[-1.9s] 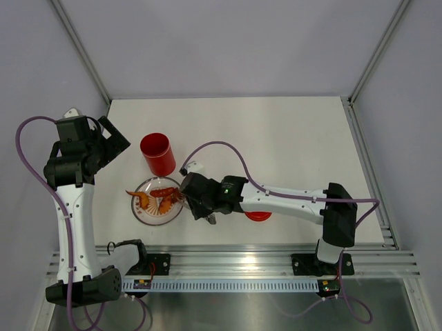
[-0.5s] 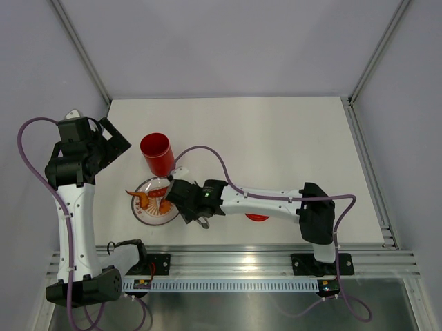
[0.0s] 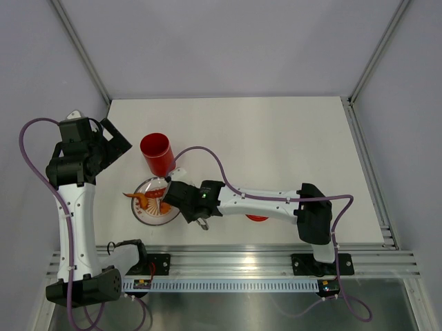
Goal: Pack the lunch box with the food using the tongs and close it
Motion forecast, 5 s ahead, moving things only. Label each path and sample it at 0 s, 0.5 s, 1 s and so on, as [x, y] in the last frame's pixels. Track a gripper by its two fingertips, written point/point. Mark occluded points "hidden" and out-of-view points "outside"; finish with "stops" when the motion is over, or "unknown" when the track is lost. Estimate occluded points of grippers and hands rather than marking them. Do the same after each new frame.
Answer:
metal tongs: [182, 211] [183, 210] [180, 197] [177, 182] [175, 166] [174, 162] [173, 160] [177, 168] [189, 188] [183, 207] [180, 214]
robot's right gripper: [189, 214]/[195, 210] [189, 212]/[194, 208] [186, 203]/[191, 199] [177, 173]/[183, 169] [174, 162]/[179, 158] [173, 163]/[178, 159] [170, 161]/[177, 156] [173, 161]/[177, 157] [191, 187]/[196, 184] [185, 214]/[191, 209] [172, 223]/[178, 218]

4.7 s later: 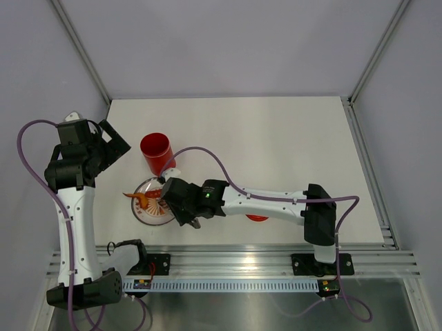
metal tongs: [178, 212] [181, 215] [184, 216] [187, 213] [184, 211] [183, 212] [183, 213] [185, 212] [181, 191] [176, 166] [174, 155]
orange fried chicken piece: [166, 204] hidden hidden [170, 200] [170, 199] hidden hidden hidden hidden [159, 147] [157, 136]
robot's right gripper: [178, 218]/[184, 214] [174, 224]/[179, 220] [190, 222]/[194, 219] [189, 219]/[196, 214] [183, 217]/[194, 209] [184, 221]/[195, 212] [188, 220]/[194, 215] [188, 215]/[194, 210] [184, 206]/[190, 200] [178, 165]/[184, 160] [173, 161]/[180, 156]

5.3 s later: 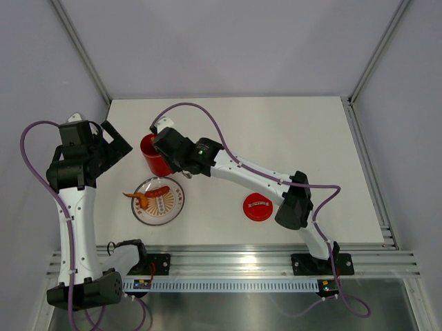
metal tongs: [172, 159] [172, 159] [171, 159] [172, 159] [182, 163] [183, 190] [177, 192] [177, 196] [176, 200] [176, 205] [173, 206]
robot's right gripper: [172, 163]/[178, 159] [171, 164]/[178, 158] [169, 162]/[178, 156] [170, 158]/[174, 156] [186, 168]/[189, 166] [186, 196]/[188, 194] [179, 197]/[181, 194] [179, 200]/[182, 197] [183, 209]/[186, 207] [178, 213]/[184, 208] [175, 214]/[183, 206]

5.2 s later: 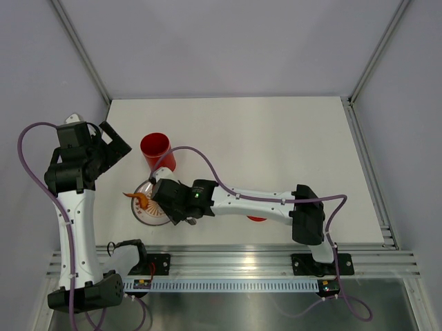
metal tongs: [172, 205] [169, 207] [170, 204] [172, 185] [198, 186] [218, 198] [212, 197] [210, 194] [210, 194] [213, 196] [209, 184]
robot's right gripper: [173, 215]/[183, 207] [170, 215]/[179, 207] [175, 207]/[176, 206] [176, 186]/[178, 184] [200, 190]/[202, 189] [222, 203]/[224, 201] [212, 207]/[218, 202] [207, 210]/[223, 200] [208, 210]/[225, 200] [216, 211]/[219, 209] [217, 191]/[221, 189]

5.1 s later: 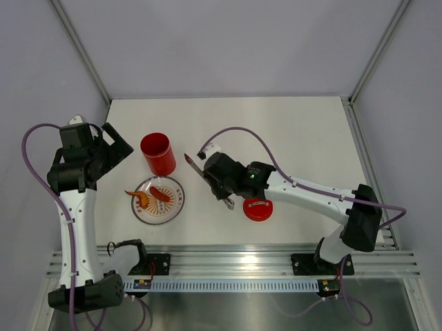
metal tongs: [209, 181] [209, 194] [194, 197] [191, 198] [188, 201] [183, 205] [177, 201] [176, 199] [175, 195] [176, 185] [170, 155]
red sausage: [160, 194] [160, 194] [160, 194] [160, 194] [160, 194] [160, 194] [160, 194] [161, 194] [162, 191] [160, 177] [151, 137]
robot's right gripper: [214, 191]/[218, 188] [215, 201]/[218, 198] [198, 204]/[203, 200] [198, 207]/[204, 201] [196, 211]/[203, 204] [193, 216]/[200, 206] [185, 212]/[193, 201] [184, 209]/[187, 204] [182, 203]/[186, 197] [183, 194]/[187, 189] [177, 162]/[182, 158]

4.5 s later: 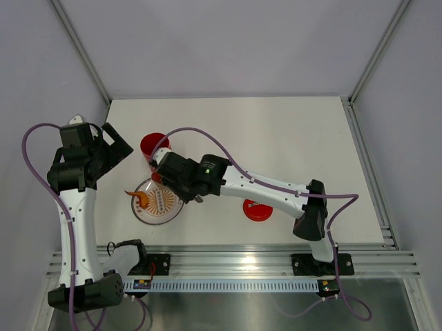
metal tongs: [176, 187] [171, 156] [167, 152] [167, 159] [168, 159] [170, 163] [171, 167] [173, 171] [168, 197] [161, 209] [166, 206]
red sausage: [161, 180] [152, 138] [150, 132] [154, 138] [154, 137] hidden hidden hidden hidden hidden hidden
robot's right gripper: [183, 194]/[187, 189] [177, 162]/[182, 158] [171, 156]/[176, 151] [176, 167]/[181, 163] [175, 165]/[180, 161] [174, 165]/[182, 159] [174, 162]/[178, 159] [179, 175]/[183, 172] [171, 207]/[174, 205] [165, 216]/[167, 213] [171, 213]/[174, 210]

